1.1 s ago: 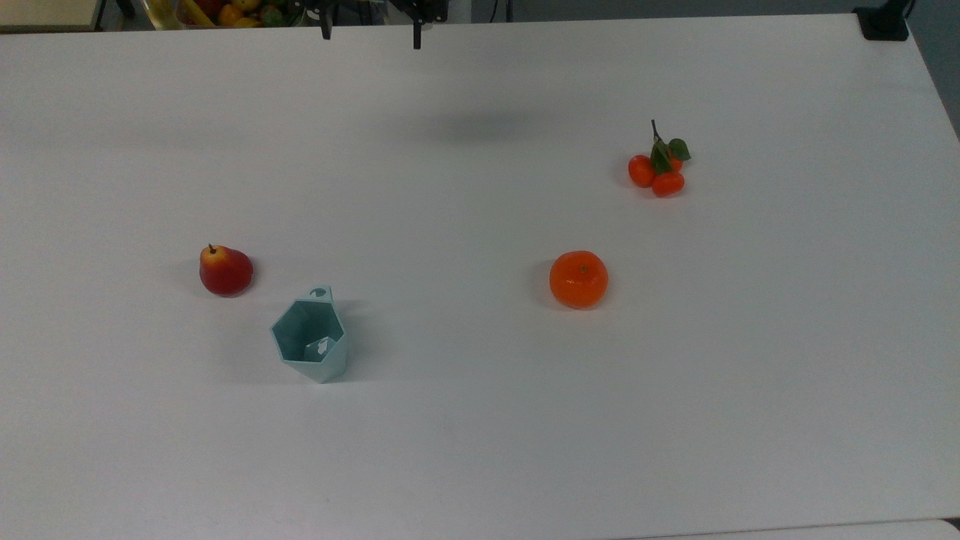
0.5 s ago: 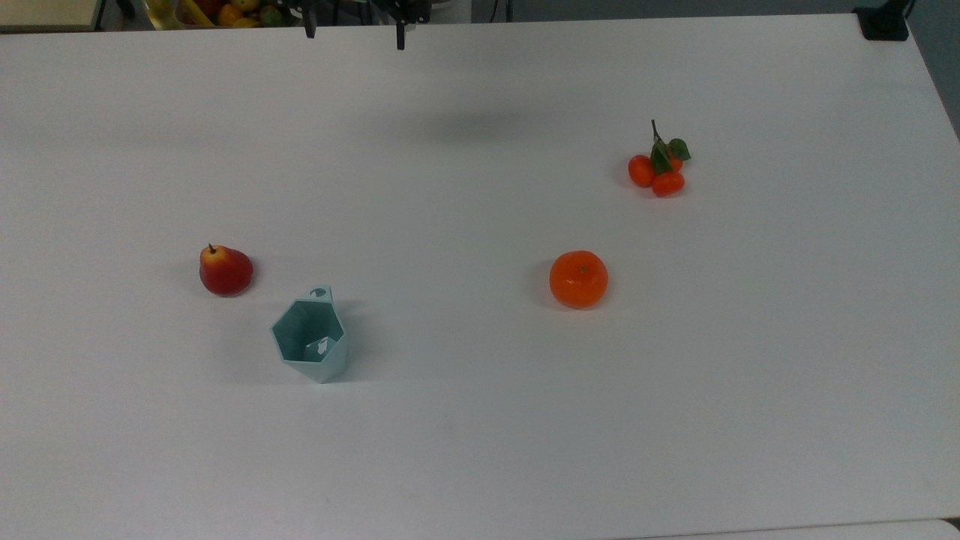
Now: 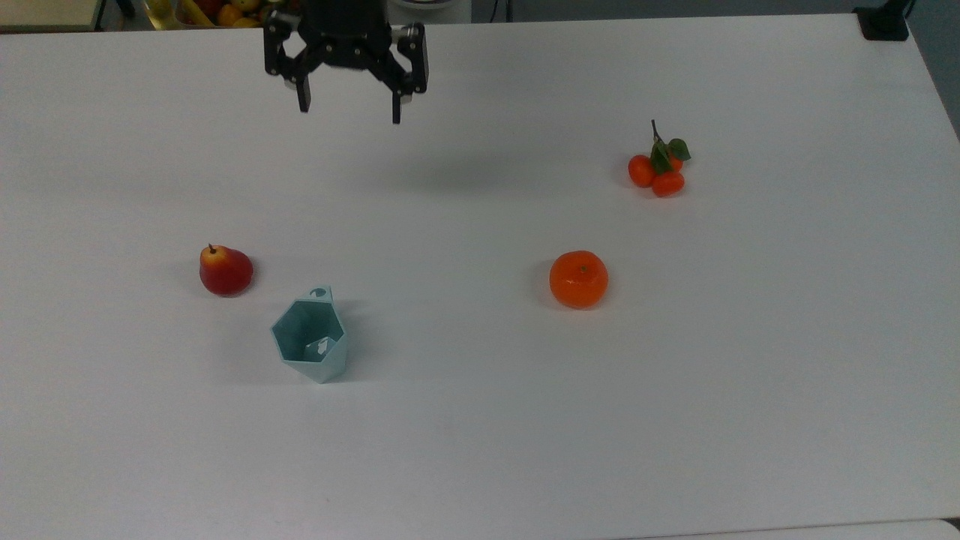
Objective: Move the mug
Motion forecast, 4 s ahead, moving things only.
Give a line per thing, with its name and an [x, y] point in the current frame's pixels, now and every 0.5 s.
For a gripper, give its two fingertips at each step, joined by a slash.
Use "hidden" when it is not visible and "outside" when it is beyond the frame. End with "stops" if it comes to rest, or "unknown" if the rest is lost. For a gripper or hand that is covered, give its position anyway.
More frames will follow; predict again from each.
light blue hexagonal mug: [312, 336] [312, 336] [312, 336] [313, 338] [315, 337] [320, 291] [357, 201] [395, 174] [399, 173]
gripper: [308, 111]/[391, 121] [308, 224]/[385, 233] [289, 282]/[359, 292] [311, 309]/[344, 314] [319, 313]/[336, 315] [315, 255]/[333, 258] [364, 168]/[381, 171] [395, 147]/[414, 150] [378, 127]/[437, 134]

